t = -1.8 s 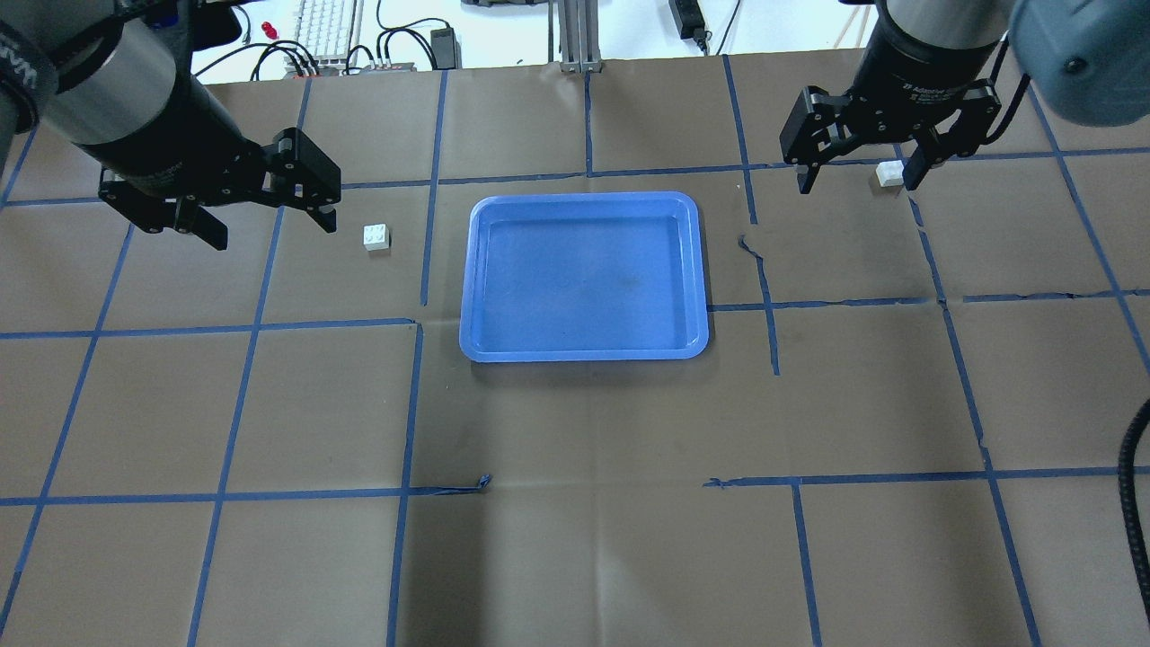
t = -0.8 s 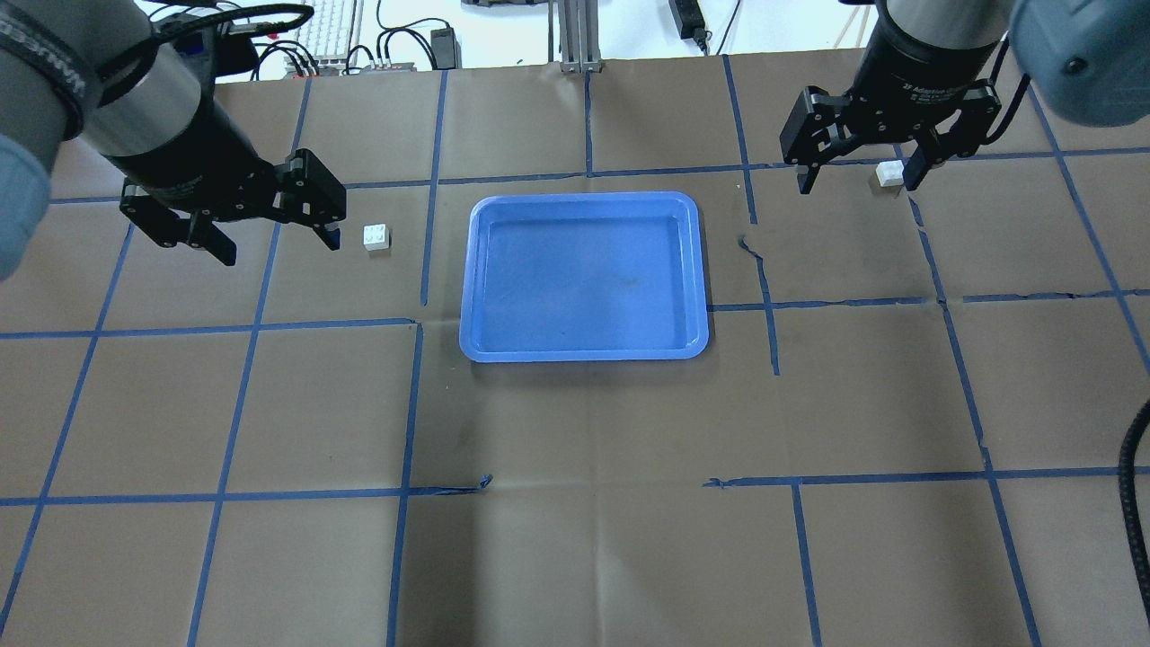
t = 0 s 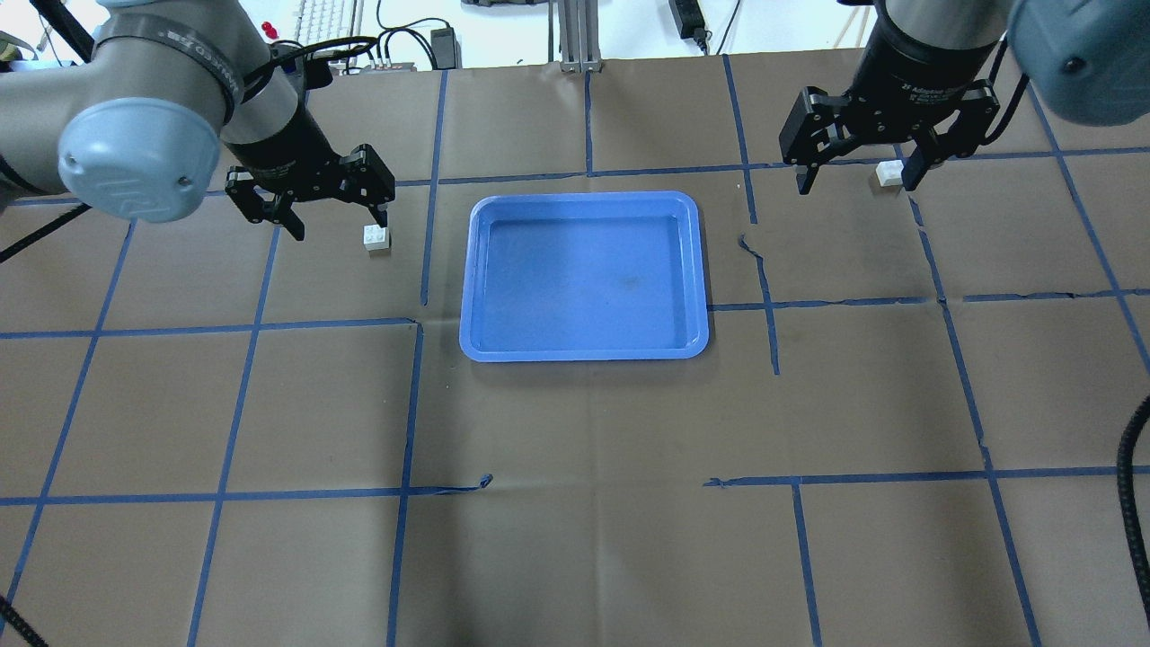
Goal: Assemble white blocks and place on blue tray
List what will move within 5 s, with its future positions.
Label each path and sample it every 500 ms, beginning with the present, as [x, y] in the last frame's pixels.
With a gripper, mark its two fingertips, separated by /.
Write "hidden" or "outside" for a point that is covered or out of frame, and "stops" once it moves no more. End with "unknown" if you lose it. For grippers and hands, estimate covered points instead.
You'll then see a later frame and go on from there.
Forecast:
small white block: [376, 237] [376, 237] [376, 237] [376, 237] [376, 237] [376, 234] [464, 227] [527, 240] [572, 266] [577, 277] [577, 287]
robot's left gripper: [316, 229]/[388, 218] [326, 233]/[390, 228] [331, 235]/[390, 229] [342, 239]/[398, 234] [356, 238]/[393, 234] [363, 228]/[385, 226] [433, 214]/[456, 216] [544, 245]/[566, 252] [568, 265]/[584, 280] [575, 266]/[579, 288] [576, 275]/[576, 297]
robot's right gripper: [805, 187]/[902, 185] [805, 187]/[901, 185] [805, 187]/[901, 185] [805, 187]/[901, 185] [805, 187]/[901, 185] [805, 187]/[901, 185] [805, 187]/[901, 185] [806, 188]/[902, 185] [810, 184]/[906, 180] [856, 183]/[935, 148] [950, 167]/[977, 100]

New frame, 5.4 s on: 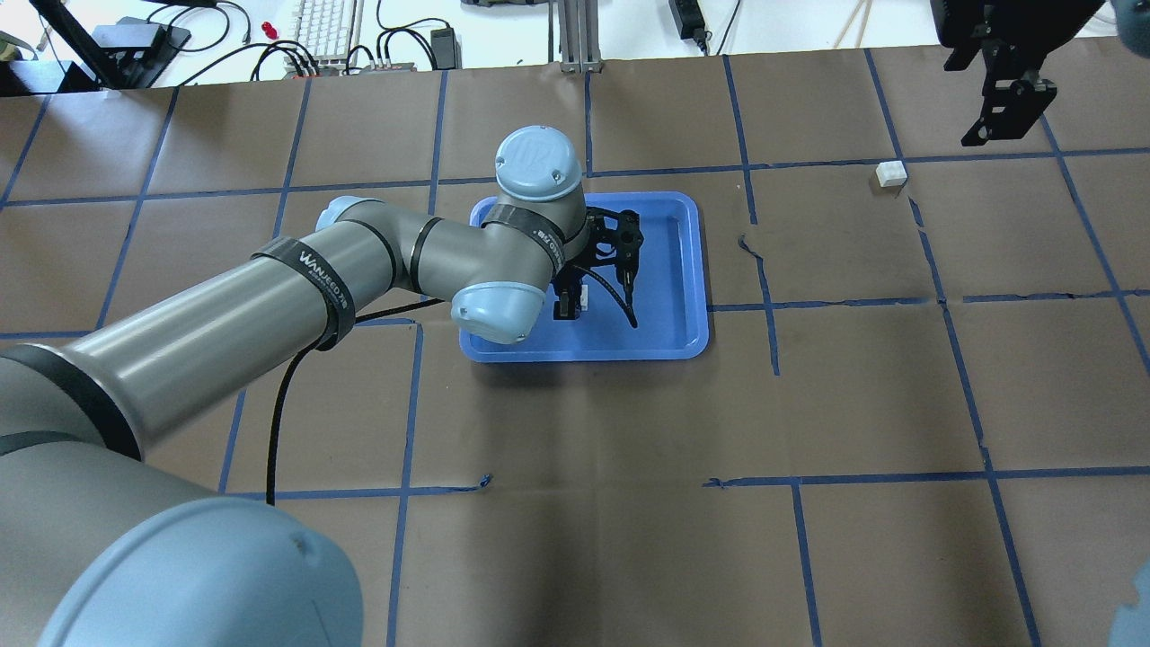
small white block: [889, 174] [889, 174] [889, 174] [889, 174] [889, 174] [889, 174] [891, 174] [896, 166] [870, 146] [809, 149] [704, 186]
robot's left gripper: [573, 284]/[573, 306] [571, 285]/[571, 311] [568, 256]/[569, 313] [543, 228]/[547, 293] [489, 247]/[497, 326] [447, 253]/[490, 323] [401, 231]/[487, 255] [333, 218]/[427, 204] [275, 214]/[367, 193] [266, 219]/[359, 205] [266, 217]/[360, 204]
robot's right gripper: [969, 141]/[955, 71] [980, 111]/[955, 52] [947, 153]/[932, 102] [902, 186]/[890, 139] [896, 193]/[883, 147] [895, 193]/[884, 153] [892, 187]/[886, 164] [900, 168]/[895, 150] [880, 143]/[875, 124] [802, 166]/[798, 147] [687, 196]/[684, 175]

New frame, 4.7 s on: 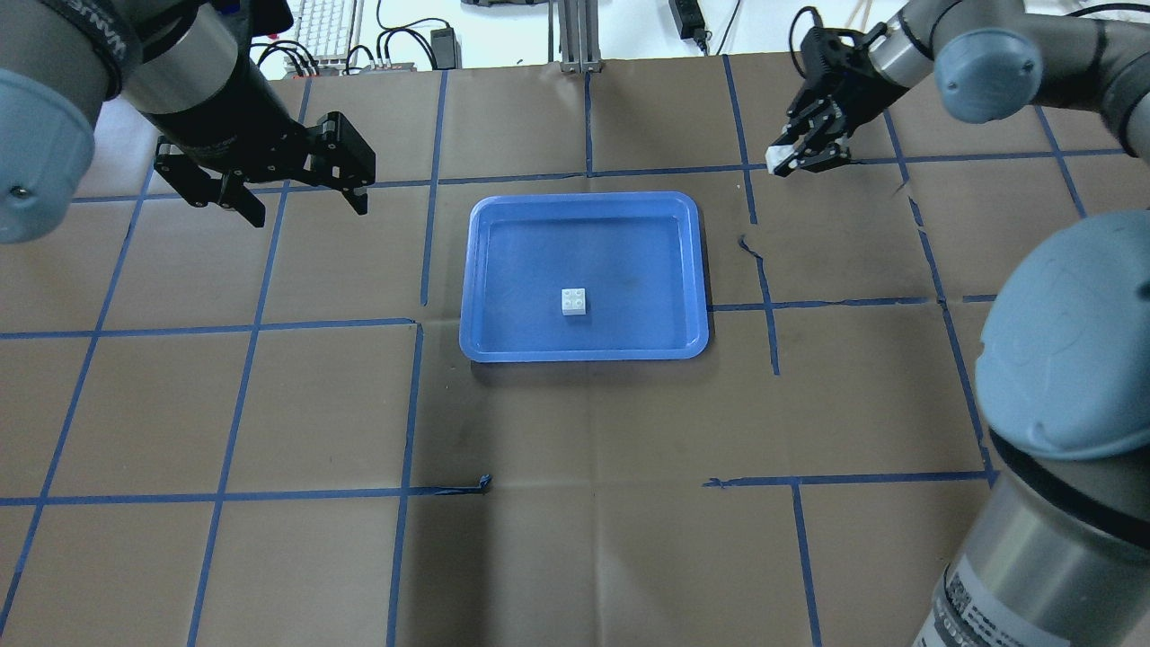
small white block: [780, 158] [651, 206] [635, 232] [620, 257] [604, 277] [592, 288] [593, 299] [593, 306] [592, 311] stops
robot's right gripper: [757, 176]/[753, 157] [650, 217]/[649, 196] [617, 279]/[618, 258] [608, 294]/[609, 273] [600, 288]/[602, 266] [587, 301]/[589, 280] [590, 311]/[592, 289] [590, 322]/[592, 300] stops

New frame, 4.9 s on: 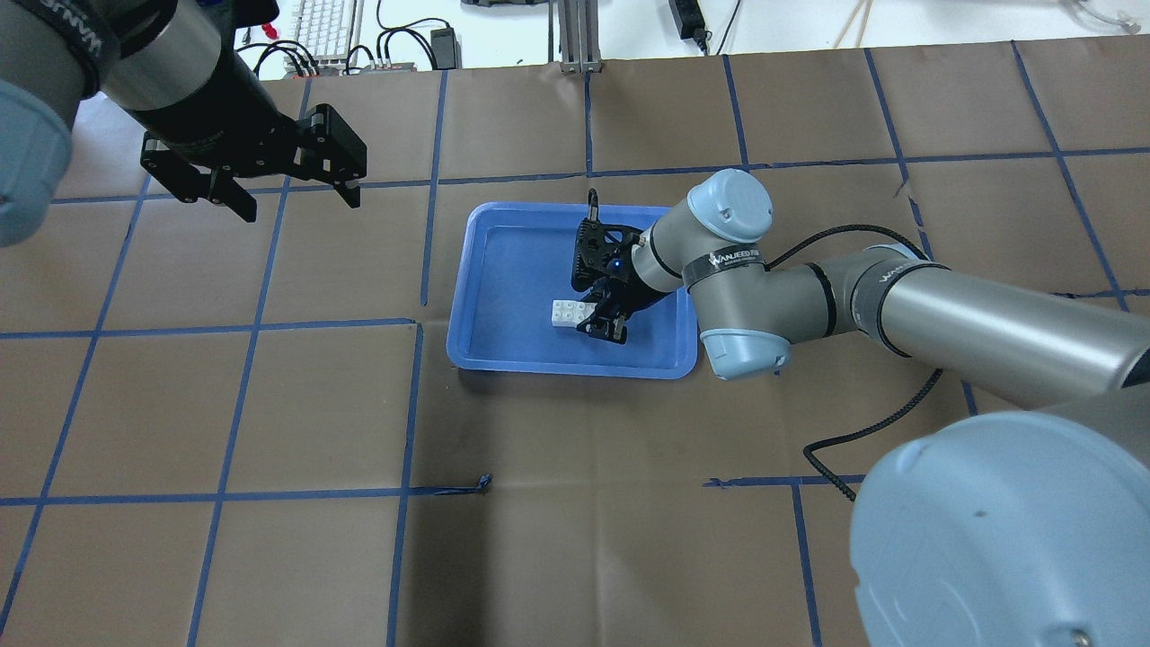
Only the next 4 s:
robot's right gripper: [584, 328]/[586, 306] [583, 327]/[585, 305] [582, 325]/[585, 303] [582, 324]/[585, 303] [582, 326]/[586, 301] [581, 329]/[588, 288] [601, 296]/[614, 242] [675, 236]/[701, 189] [760, 187]/[825, 153]

